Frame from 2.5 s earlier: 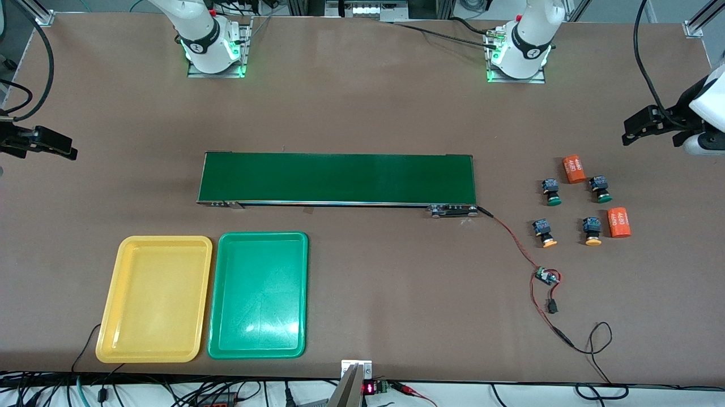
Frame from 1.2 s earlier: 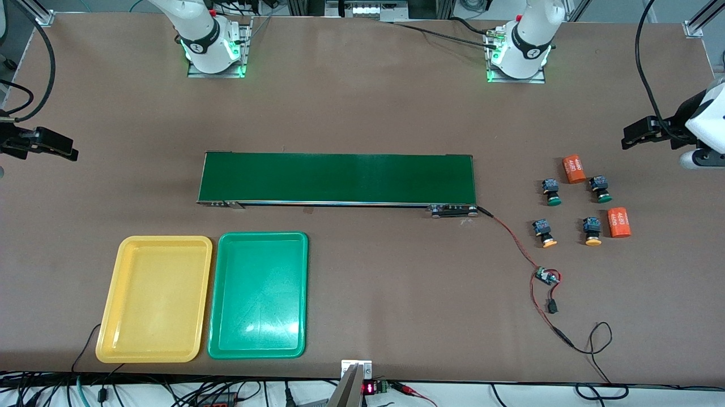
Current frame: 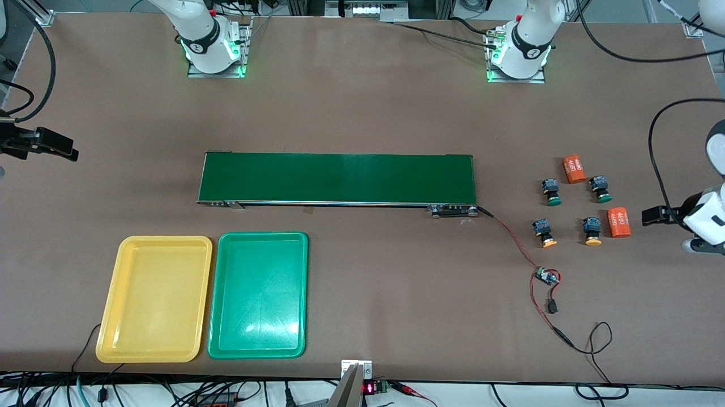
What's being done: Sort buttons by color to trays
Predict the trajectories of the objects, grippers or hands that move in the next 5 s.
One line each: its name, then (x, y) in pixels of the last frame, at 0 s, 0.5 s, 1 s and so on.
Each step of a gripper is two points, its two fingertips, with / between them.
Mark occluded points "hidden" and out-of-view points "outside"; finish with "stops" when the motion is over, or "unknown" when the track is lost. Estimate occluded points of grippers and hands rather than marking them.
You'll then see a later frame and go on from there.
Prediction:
orange cylinder with white lettering: (618, 222) (618, 222) (618, 222) (618, 224) (625, 226) (574, 213) (519, 198) (463, 183) (449, 180) (442, 178) (434, 176)
robot's left gripper: (644, 223)/(684, 226) (625, 227)/(660, 229) (610, 219)/(640, 220) (606, 220)/(623, 221) (614, 221)/(631, 224) (574, 191)/(589, 199) (517, 181)/(525, 196) (465, 170)/(469, 187) (449, 169)/(450, 185) (449, 165)/(450, 191) (477, 170)/(490, 201)

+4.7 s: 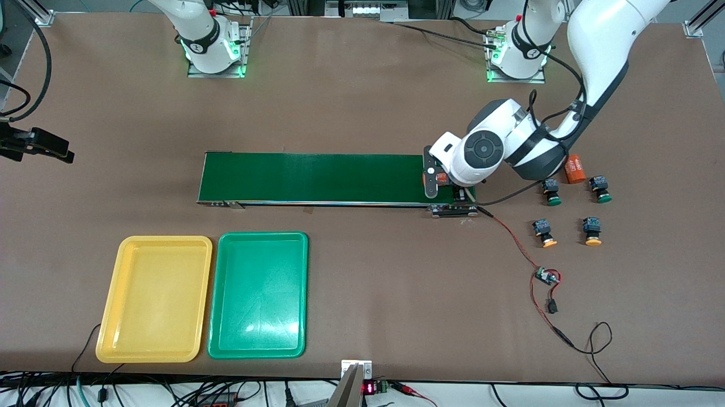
orange cylinder with white lettering: (439, 177) (431, 176) (423, 174) (417, 174) (410, 173) (403, 173) (397, 173) (390, 173) (384, 173) (377, 173) (370, 173)
robot's left gripper: (453, 165)/(455, 195) (485, 179)/(507, 206) (510, 208)/(545, 222) (542, 223)/(578, 231) (537, 234)/(568, 232) (531, 236)/(557, 232) (534, 234)/(546, 232) (526, 225)/(539, 223) (470, 198)/(484, 199) (426, 176)/(439, 177) (417, 174)/(441, 175)

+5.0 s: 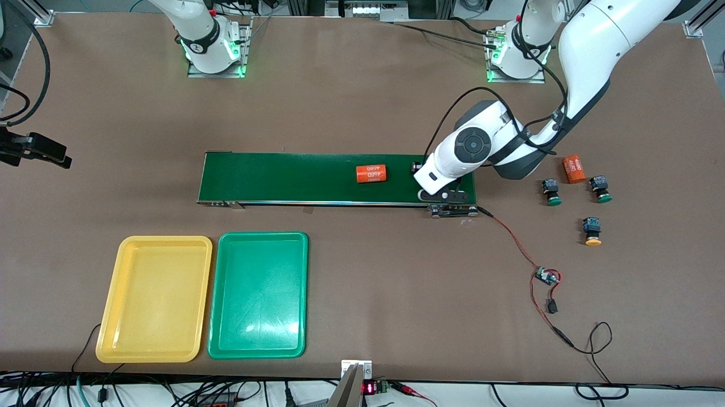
orange cylinder with white lettering: (370, 173) (364, 173) (357, 173) (351, 173) (343, 173) (336, 173) (329, 173) (322, 173) (316, 173) (309, 173) (303, 173)
yellow push button: hidden (420, 175) (415, 175) (408, 175) (401, 175) (394, 175) (387, 175) (380, 175) (374, 175) (368, 175) (361, 175)
yellow push button: (591, 231) (591, 231) hidden hidden (591, 231) (591, 231) (581, 226) (539, 212) (460, 190) hidden (425, 176)
robot's left gripper: (418, 173)/(440, 175) (446, 179)/(480, 177) (536, 211)/(571, 209) (575, 232)/(610, 234) (585, 234)/(616, 238) (580, 232)/(599, 234) (575, 228)/(588, 229) (537, 212)/(550, 216) (450, 190)/(463, 193) (426, 177)/(440, 179) (426, 181)/(458, 183)
robot's right gripper: (20, 162)/(67, 164) (20, 162)/(67, 164) (19, 164)/(66, 166) (20, 166)/(67, 168) (25, 162)/(72, 164) (25, 162)/(72, 164) (25, 162)/(72, 164) (23, 162)/(70, 164) (25, 162)/(72, 164) (32, 165)/(78, 167) (37, 168)/(82, 169)

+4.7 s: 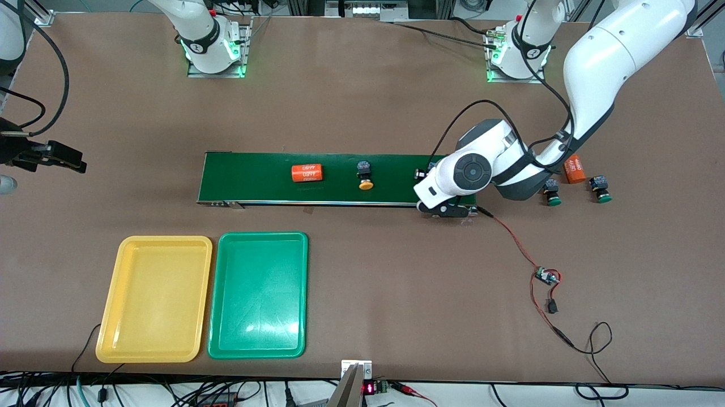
orange cylinder with white lettering: (306, 173) (301, 173) (294, 172) (288, 172) (280, 172) (274, 172) (270, 172) hidden (254, 172) (249, 172) (242, 172)
yellow push button: (365, 175) (358, 175) (352, 175) (346, 175) (338, 175) (331, 175) (325, 175) (319, 175) (316, 175) hidden (304, 176)
yellow push button: hidden (424, 176) (418, 176) (412, 176) (404, 176) (398, 176) (391, 176) (385, 176) (379, 176) (372, 176) (366, 176)
orange cylinder with white lettering: (574, 168) hidden (574, 168) (574, 168) (574, 168) (574, 168) (571, 169) (569, 168) (568, 161) (549, 161) hidden
robot's left gripper: (422, 177)/(444, 180) (451, 190)/(486, 190) (520, 208)/(557, 214) (571, 203)/(606, 209) (572, 180)/(604, 182) (563, 169)/(591, 167) (556, 174)/(582, 171) (559, 172)/(573, 171) (565, 161)/(580, 161) (535, 159)/(549, 169) (469, 166)/(477, 181)
robot's right gripper: (37, 167)/(82, 169) (37, 168)/(82, 170) (51, 174)/(93, 175) (59, 172)/(100, 172) (61, 167)/(101, 167) (114, 188)/(153, 184) (197, 204)/(233, 200) (262, 193)/(296, 188) (294, 185)/(325, 179) (289, 184)/(319, 180) (284, 178)/(309, 175)

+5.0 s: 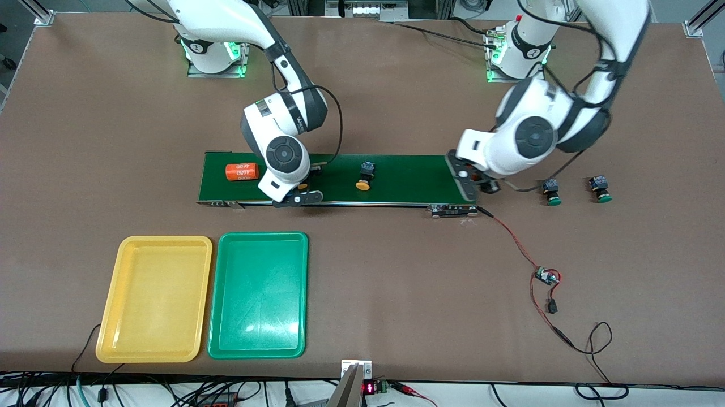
orange cylinder with white lettering: (241, 172) (235, 171) (228, 171) (223, 171) (217, 171) (208, 171) (201, 171) (189, 175) (176, 182) (168, 187) (168, 187)
yellow push button: (304, 176) (294, 179) (284, 183) (232, 220) (181, 259) (174, 274) stops
yellow push button: (366, 176) (359, 176) (351, 175) (345, 175) (338, 175) (332, 175) (325, 175) (318, 175) (312, 175) (306, 175) (299, 175)
orange cylinder with white lettering: hidden hidden (420, 176) (415, 175) (408, 174) (401, 174) (394, 174) (389, 174) (382, 174) (375, 174) (369, 174)
green push button: (552, 192) (552, 192) (552, 192) (552, 192) (552, 192) (552, 192) (551, 192) (543, 187) (507, 174) hidden hidden
robot's left gripper: (465, 166)/(473, 181) (426, 167)/(431, 182) (436, 156)/(446, 186) (495, 163)/(522, 184) (555, 177)/(585, 188) (545, 188)/(575, 190) (535, 188)/(561, 189) (540, 183)/(553, 183) (532, 171)/(546, 173) (448, 164)/(461, 165) (422, 169)/(436, 170)
robot's right gripper: (284, 177)/(308, 174) (285, 173)/(299, 171) (278, 178)/(292, 177) (215, 220)/(231, 222) (169, 259)/(184, 259) (163, 274)/(180, 273) (153, 263)/(187, 265) (169, 224)/(204, 226) (226, 189)/(258, 196) (266, 166)/(298, 175) (278, 170)/(308, 178)

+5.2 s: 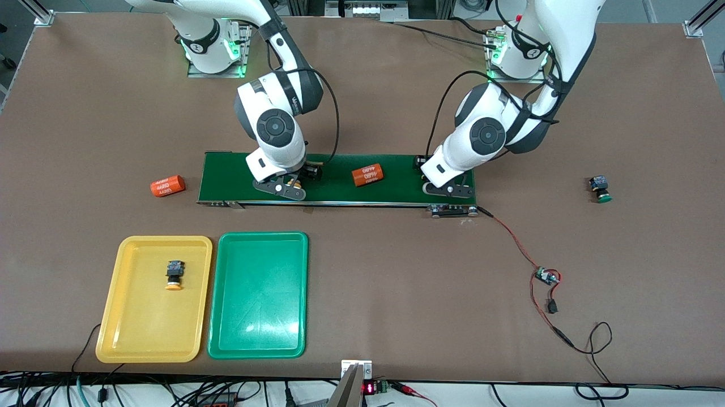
yellow push button: (297, 175) (290, 176) (268, 186) (202, 222) (139, 255) (139, 267) (147, 270) stops
orange cylinder with white lettering: (367, 174) (360, 174) (354, 174) (347, 174) (342, 174) (335, 174) (328, 174) (322, 174) (316, 174) (310, 174) (303, 174)
green push button: hidden (423, 176) (416, 176) (410, 176) (404, 176) (397, 176) (391, 176) (384, 176) (378, 176) (372, 176) (366, 176)
green push button: (600, 189) (600, 189) hidden hidden (600, 189) (600, 189) (595, 188) (588, 182) (539, 180) (457, 181) (426, 177)
robot's left gripper: (419, 169)/(440, 171) (467, 160)/(500, 159) (541, 174)/(575, 168) (600, 183)/(634, 182) (593, 189)/(623, 189) (583, 188)/(609, 188) (585, 185)/(597, 186) (587, 173)/(599, 175) (543, 180)/(556, 185) (454, 185)/(467, 189) (423, 177)/(437, 180)
robot's right gripper: (279, 170)/(309, 178) (276, 168)/(299, 175) (269, 178)/(282, 182) (176, 231)/(189, 236) (133, 252)/(148, 252) (133, 266)/(148, 265) (130, 267)/(156, 264) (125, 267)/(160, 263) (129, 266)/(162, 263) (120, 259)/(156, 257) (137, 229)/(175, 229)

